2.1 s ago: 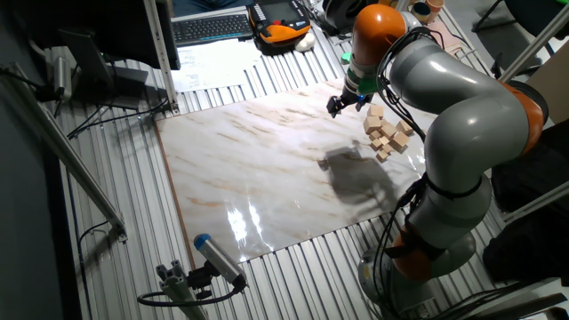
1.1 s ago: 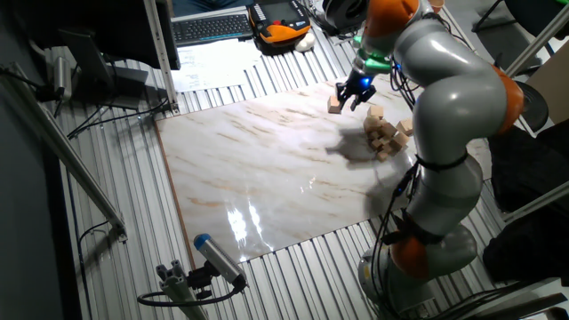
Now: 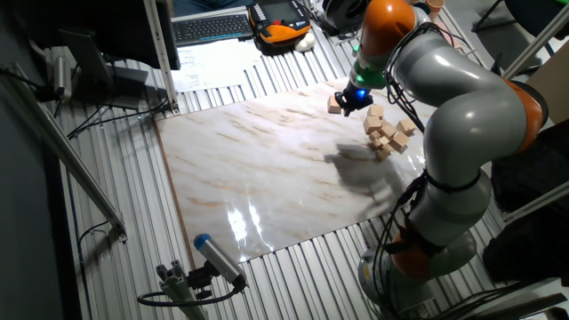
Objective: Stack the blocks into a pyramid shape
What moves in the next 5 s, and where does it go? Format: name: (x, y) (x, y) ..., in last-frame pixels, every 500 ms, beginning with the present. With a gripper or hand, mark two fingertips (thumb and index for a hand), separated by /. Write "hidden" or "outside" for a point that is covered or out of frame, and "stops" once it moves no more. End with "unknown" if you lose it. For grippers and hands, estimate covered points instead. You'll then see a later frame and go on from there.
gripper: (345, 114)/(345, 114) (347, 109)/(347, 109) (343, 104)/(346, 104) (341, 100)/(344, 100) (343, 97)/(345, 97) (343, 97)/(345, 97) (342, 97)/(345, 97) (344, 97)/(344, 97) (344, 97)/(344, 97) (342, 94)/(342, 94) (339, 90)/(339, 90)

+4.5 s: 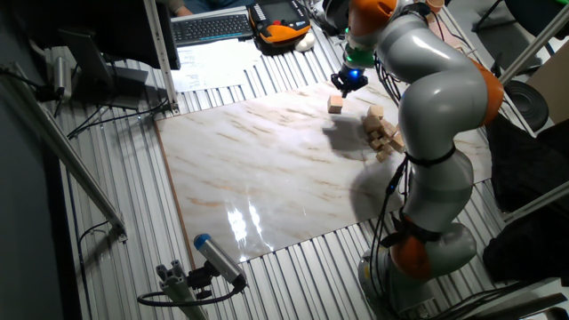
gripper: (342, 94)/(342, 94) (339, 90)/(339, 90) (334, 92)/(336, 92) (333, 94)/(335, 94) (330, 96)/(338, 97) (328, 96)/(340, 98) (328, 97)/(340, 98) (326, 97)/(342, 99) (325, 99)/(341, 101) stops

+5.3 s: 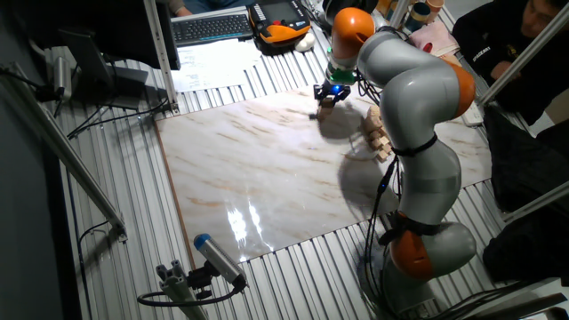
wooden cube: (326, 107) (326, 108) (326, 110) (326, 111) (320, 125) (315, 140) (315, 148) stops
wooden cube: (373, 124) (373, 124) (373, 124) (373, 124) (373, 124) (373, 124) (373, 124) (373, 124) (373, 124) (367, 119) (357, 113)
hand on the right: (507, 76)/(496, 79) (507, 76)/(496, 79) (507, 76)/(496, 79) (507, 76)/(496, 79) (507, 75)/(496, 79) (507, 75)/(496, 78) (511, 60)/(501, 64) (416, 75)/(405, 77) outside outside outside
gripper: (319, 103)/(331, 104) (319, 109)/(331, 109) (319, 109)/(331, 109) (319, 109)/(330, 109) (313, 122)/(324, 122) (308, 136)/(320, 136) (310, 144)/(321, 142) (311, 147)/(322, 145) (310, 148)/(321, 146) (310, 148)/(321, 146) (309, 144)/(321, 143)

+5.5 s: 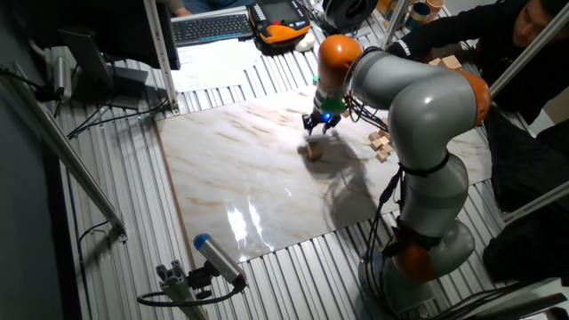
wooden cube: (388, 132) (388, 132) (388, 132) (388, 132) (388, 132) (384, 127) (364, 108) stops
wooden cube: (399, 142) (399, 142) (399, 142) (399, 142) (399, 142) (399, 142) (399, 142) (396, 138) (387, 130) (373, 118) (373, 118)
hand on the right: outside outside outside outside (370, 96)/(359, 95) (380, 123)/(379, 110) (370, 115)/(366, 101) (385, 128)/(385, 116) (385, 134)/(387, 122) outside (429, 51)/(416, 48)
gripper: (309, 133)/(321, 132) (314, 118)/(326, 118) (320, 109)/(332, 109) (328, 103)/(340, 103) (332, 101)/(344, 100) (334, 101)/(341, 101) (332, 99)/(344, 99) (340, 95)/(352, 97) (342, 98)/(358, 102) (340, 100)/(356, 106) (340, 98)/(354, 106)

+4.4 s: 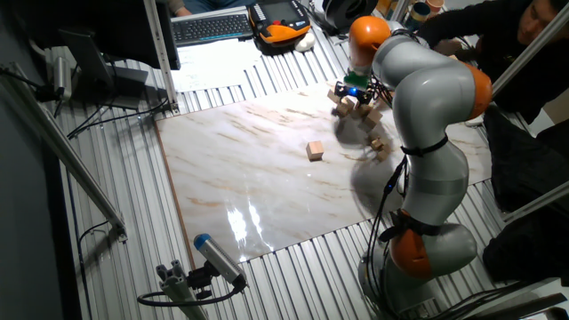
wooden cube: (346, 108) (346, 108) (346, 108) (346, 108) (346, 108) (344, 108) (341, 110) (337, 113) (333, 117) (327, 123) (325, 126)
hand on the right: outside (429, 51)/(416, 48) (463, 54)/(452, 55) (461, 59)/(449, 58) stops
gripper: (340, 100)/(356, 105) (340, 98)/(355, 106) (338, 100)/(352, 109) (341, 103)/(352, 109) (340, 101)/(351, 107) (336, 104)/(348, 108) (329, 110)/(341, 114) (327, 113)/(339, 114) (327, 114)/(339, 114) (319, 122)/(331, 122) (315, 129)/(327, 129)

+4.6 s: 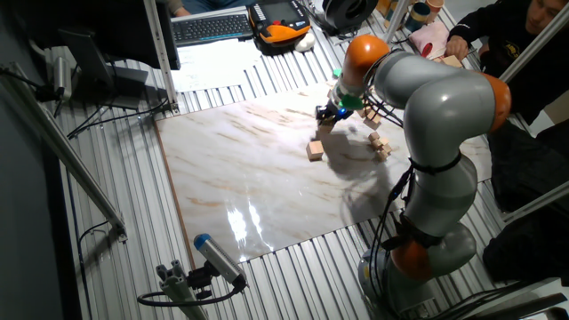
wooden cube: (326, 124) (325, 127) (324, 129) (321, 131) (314, 135) (310, 139) stops
gripper: (318, 123)/(330, 123) (315, 129)/(327, 129) (317, 127)/(329, 127) (317, 128)/(329, 127) (309, 130)/(321, 129) (303, 135)/(315, 133) stops

